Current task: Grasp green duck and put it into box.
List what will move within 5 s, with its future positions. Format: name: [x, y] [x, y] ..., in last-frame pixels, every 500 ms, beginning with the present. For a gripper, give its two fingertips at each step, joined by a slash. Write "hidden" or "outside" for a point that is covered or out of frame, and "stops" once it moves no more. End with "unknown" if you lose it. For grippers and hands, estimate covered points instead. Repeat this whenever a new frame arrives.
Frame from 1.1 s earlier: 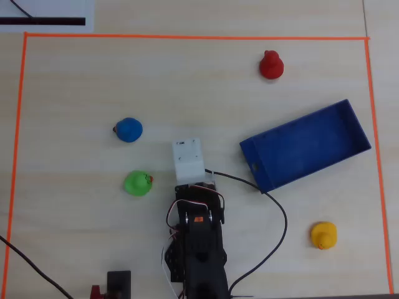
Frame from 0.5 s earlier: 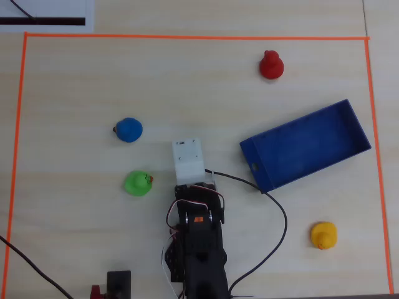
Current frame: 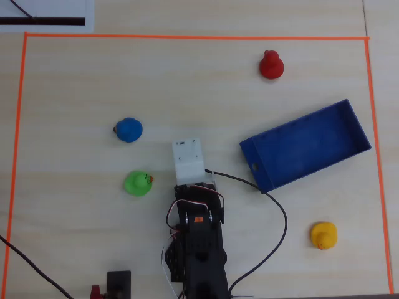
green rubber duck: [138, 183] [138, 183] [138, 183] [138, 183] [138, 183] [138, 183] [138, 183] [138, 183] [138, 183] [144, 172] [153, 155]
gripper: [195, 184]/[184, 185] [195, 184]/[184, 185] [195, 185]/[191, 185] [173, 175]/[173, 175] [147, 175]/[128, 186] [142, 165]/[121, 176] [153, 170]/[130, 177] [159, 179]/[135, 185] [159, 180]/[135, 185] [158, 179]/[137, 183] [159, 180]/[153, 182]

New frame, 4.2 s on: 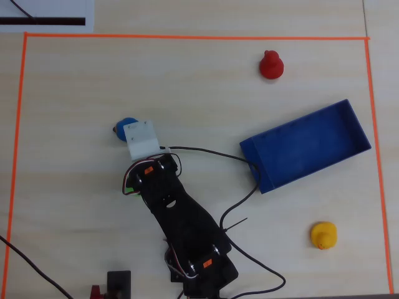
green rubber duck: [138, 183] [148, 165] [157, 147] [166, 130] [233, 126] [301, 123] [328, 127] [327, 136] [327, 140] stops
gripper: [157, 176]/[133, 181] [159, 181]/[147, 184] [160, 178]/[156, 179] [178, 132]/[173, 131] [287, 105]/[283, 101] [336, 126]/[333, 122] [331, 135]/[329, 131] [336, 147]/[327, 138] [340, 136]/[332, 127] [242, 117]/[242, 117] [200, 174]/[200, 174]

